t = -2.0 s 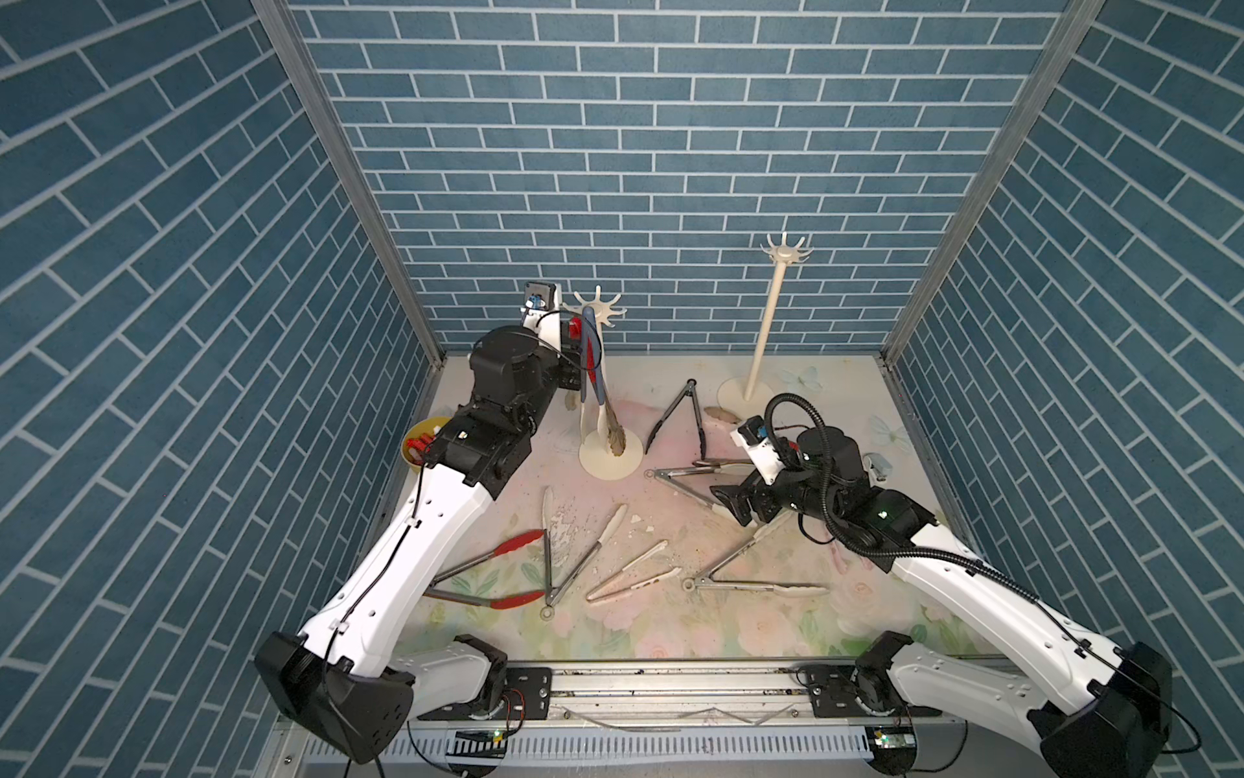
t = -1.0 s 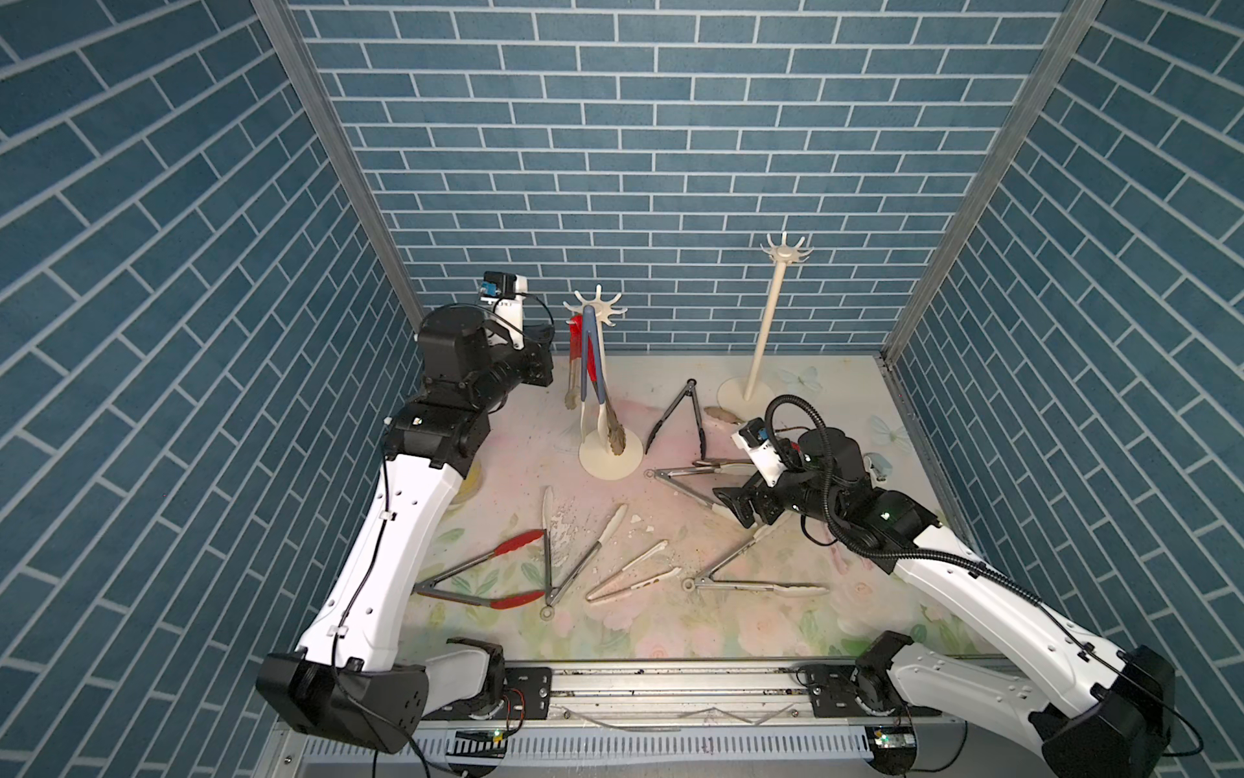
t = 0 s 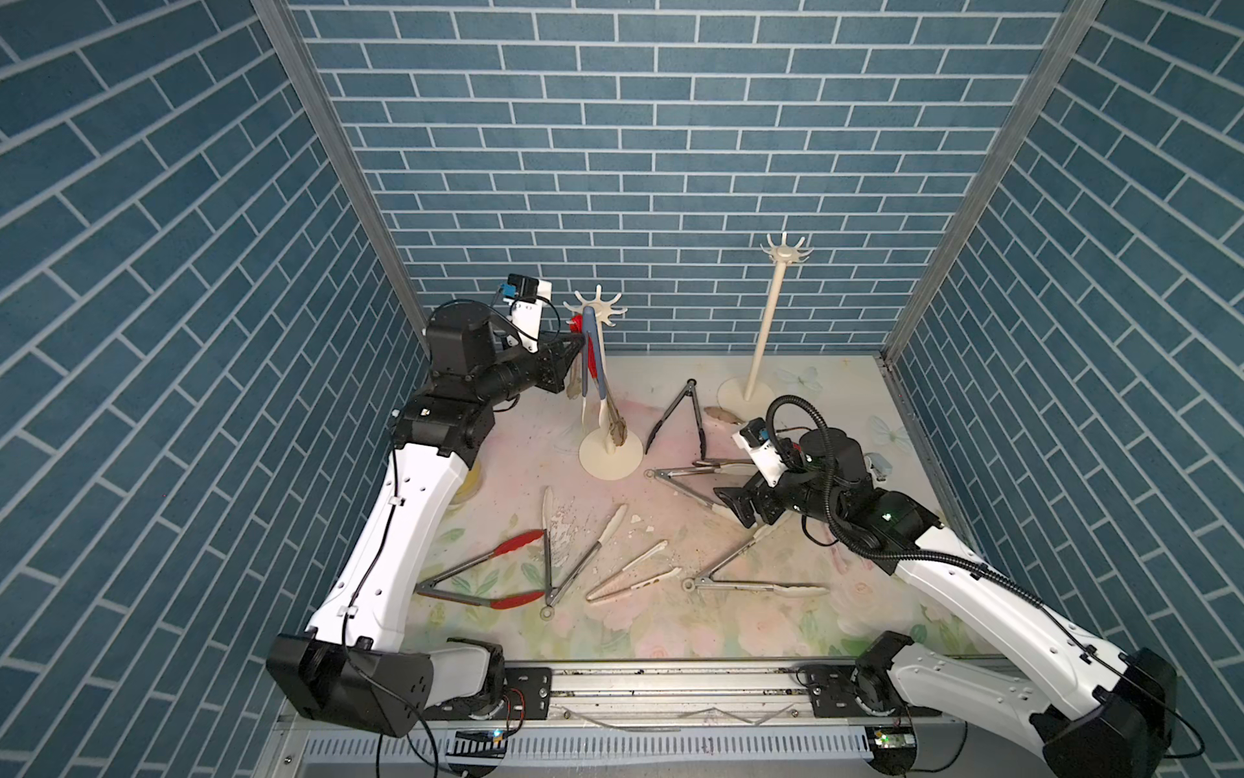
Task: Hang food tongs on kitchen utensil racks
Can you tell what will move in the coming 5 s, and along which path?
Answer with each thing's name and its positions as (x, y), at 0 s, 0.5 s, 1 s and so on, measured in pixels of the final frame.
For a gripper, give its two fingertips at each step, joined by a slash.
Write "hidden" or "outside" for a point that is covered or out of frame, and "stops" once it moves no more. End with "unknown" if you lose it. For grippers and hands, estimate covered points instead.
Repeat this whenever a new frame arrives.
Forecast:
cream-tipped steel tongs: (706, 486) (706, 486) (706, 486) (706, 486) (706, 486) (706, 486) (706, 486) (706, 486) (707, 485) (707, 457) (706, 441)
robot's left gripper: (579, 337)/(583, 339) (583, 324)/(588, 326) (582, 321)/(590, 323) (540, 325)/(584, 338) (507, 357)/(566, 378) (501, 415)/(559, 441) (499, 452)/(556, 481) stops
robot's right gripper: (717, 489)/(752, 453) (717, 489)/(753, 453) (717, 489)/(753, 453) (713, 489)/(748, 455) (709, 486)/(742, 458) (707, 510)/(728, 488) (696, 500)/(709, 488) (700, 505)/(707, 499) (700, 500)/(703, 498) (699, 471)/(701, 469) (697, 452)/(699, 450)

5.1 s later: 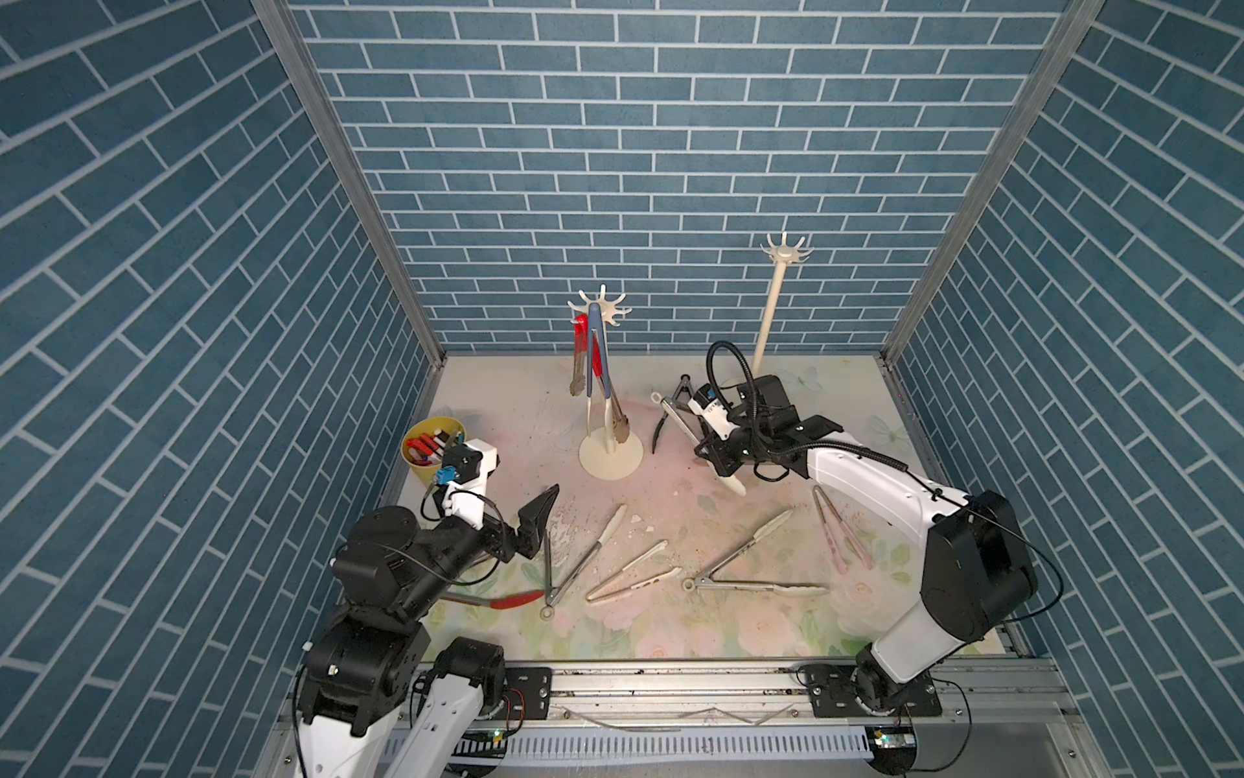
cream-tipped steel tongs: (706, 438) (704, 424) (701, 404) (685, 390) (668, 384) (660, 380) (657, 378) (655, 378) (648, 380) (628, 381) (628, 381)
robot's right gripper: (697, 450)/(700, 448) (696, 437)/(698, 435) (693, 415)/(695, 413) (673, 407)/(676, 404) (658, 400)/(660, 397) (649, 397)/(651, 394) (648, 393)/(650, 390) (647, 395)/(649, 392) (646, 391)/(649, 388) (643, 405)/(661, 387) (656, 404)/(680, 381)

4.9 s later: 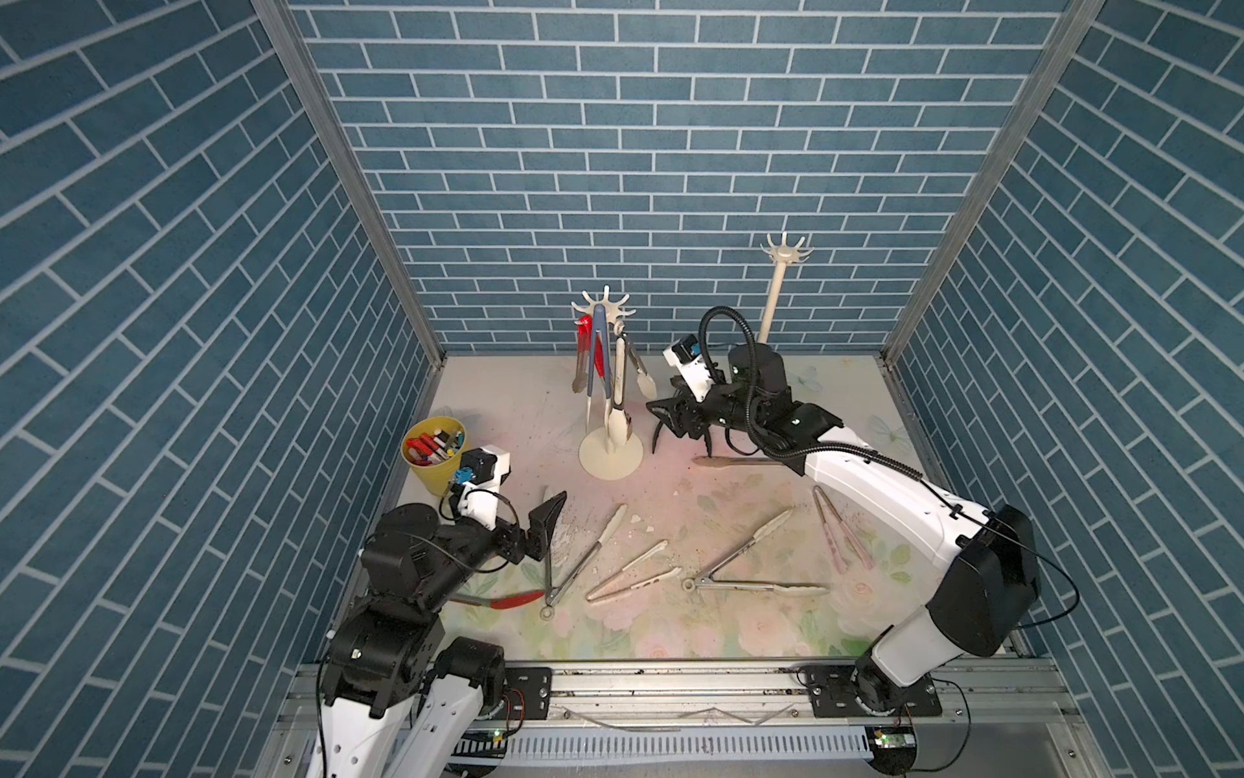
robot's right gripper: (649, 405)/(672, 382) (683, 415)/(710, 395) (717, 428)/(744, 417) (715, 434)/(734, 430) (708, 431)/(724, 429) (707, 431)/(721, 429) (702, 426)/(715, 424) (700, 422)/(712, 420) (701, 418)/(706, 417) (703, 422)/(705, 421) (704, 396)/(707, 395)

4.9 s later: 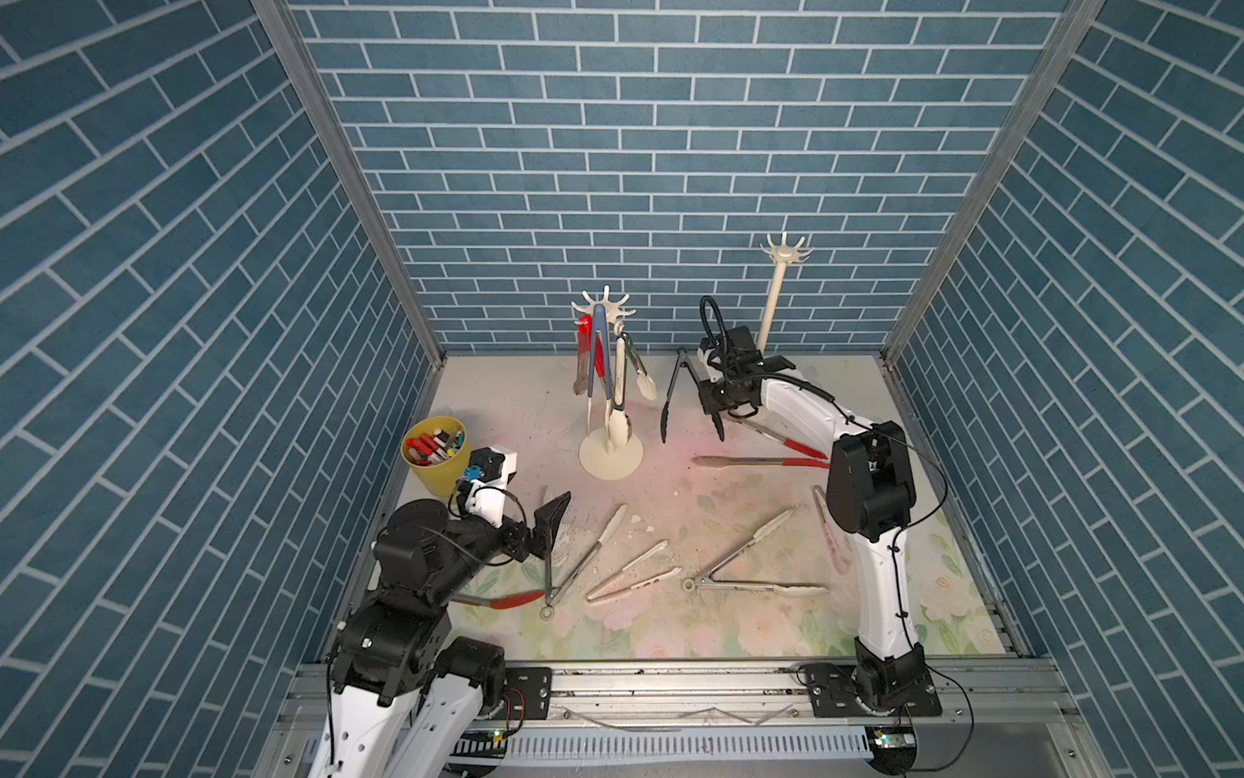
robot's right gripper: (703, 400)/(706, 399) (708, 401)/(711, 400) (713, 399)/(716, 397) (714, 401)/(717, 399) (715, 399)/(718, 397) (715, 395)/(717, 392) (707, 390)/(709, 387) (698, 388)/(699, 385) (691, 386)/(692, 383) (682, 387)/(683, 385) (675, 388)/(676, 385)

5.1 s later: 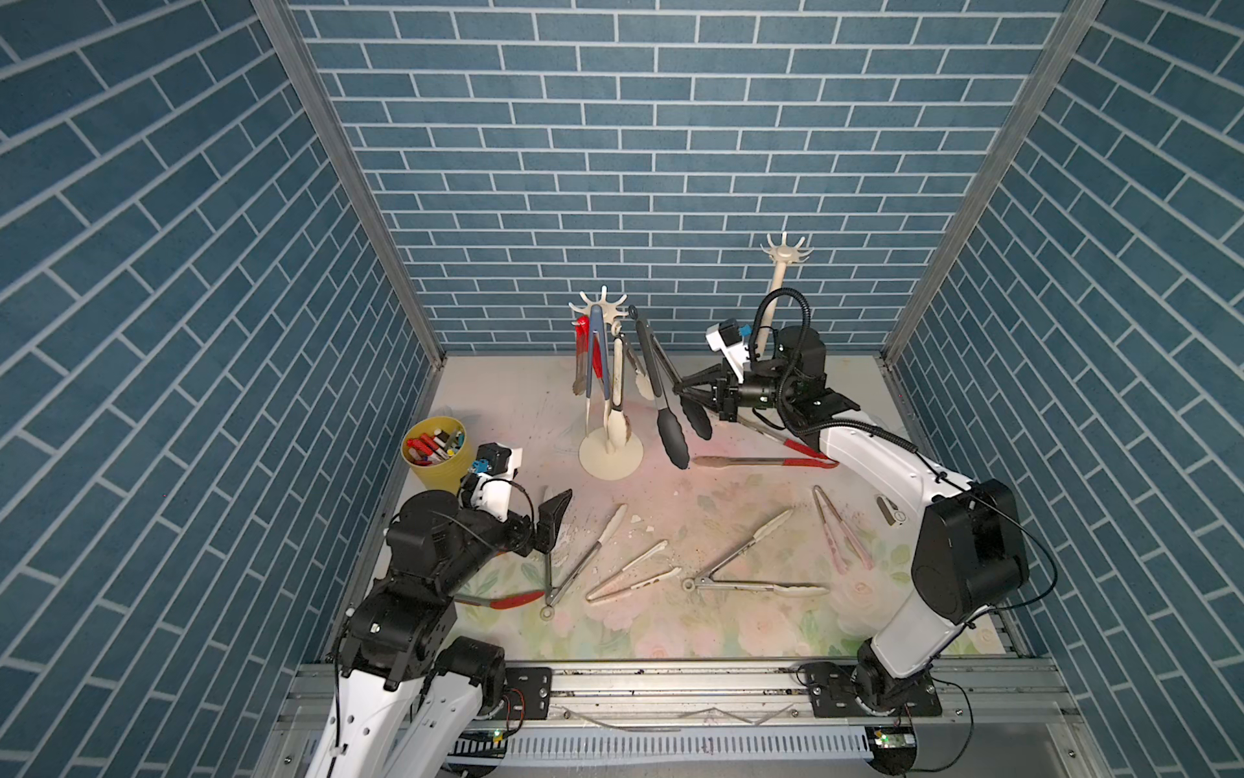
black tongs: (671, 387) (669, 387) (670, 390) (654, 387) (638, 374) stops
robot's left gripper: (519, 469)/(571, 492) (519, 469)/(571, 492) (519, 469)/(571, 492) (519, 469)/(571, 492) (521, 470)/(573, 493) (529, 461)/(580, 480) (545, 381)/(590, 396) (563, 334)/(600, 345) (569, 316)/(595, 325) (574, 316)/(594, 323) (558, 310)/(594, 325)
robot's right gripper: (675, 388)/(675, 386) (672, 388)/(673, 386) (671, 391)/(671, 388) (671, 390)/(671, 388) (674, 390)/(683, 377) (695, 403)/(713, 382) (707, 427)/(726, 406) (706, 429)/(725, 408) stops

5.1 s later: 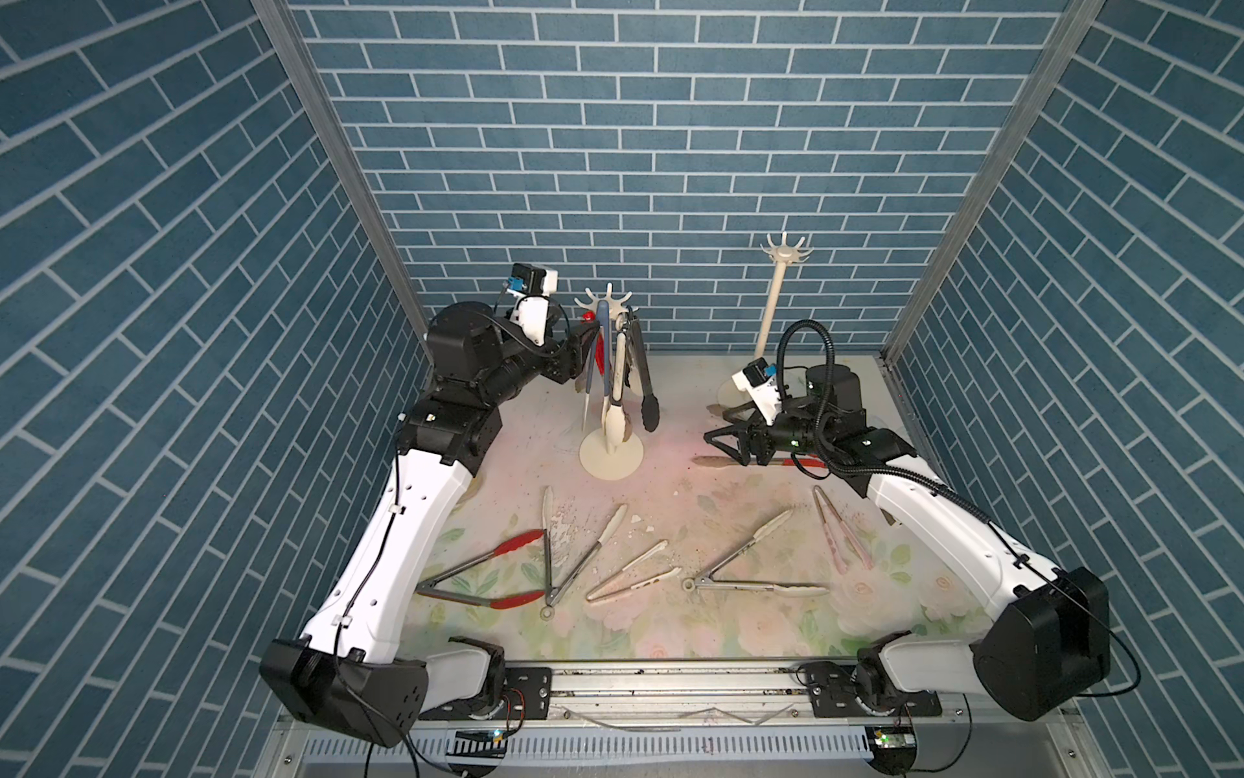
robot's right gripper: (706, 437)/(722, 417) (706, 437)/(722, 418) (706, 438)/(722, 419) (704, 433)/(720, 414) (683, 392)/(697, 378) (660, 332)/(669, 328) (629, 303)/(637, 298) (624, 310)/(631, 305) (614, 317)/(622, 310) (631, 313)/(640, 306) (626, 308)/(634, 301)

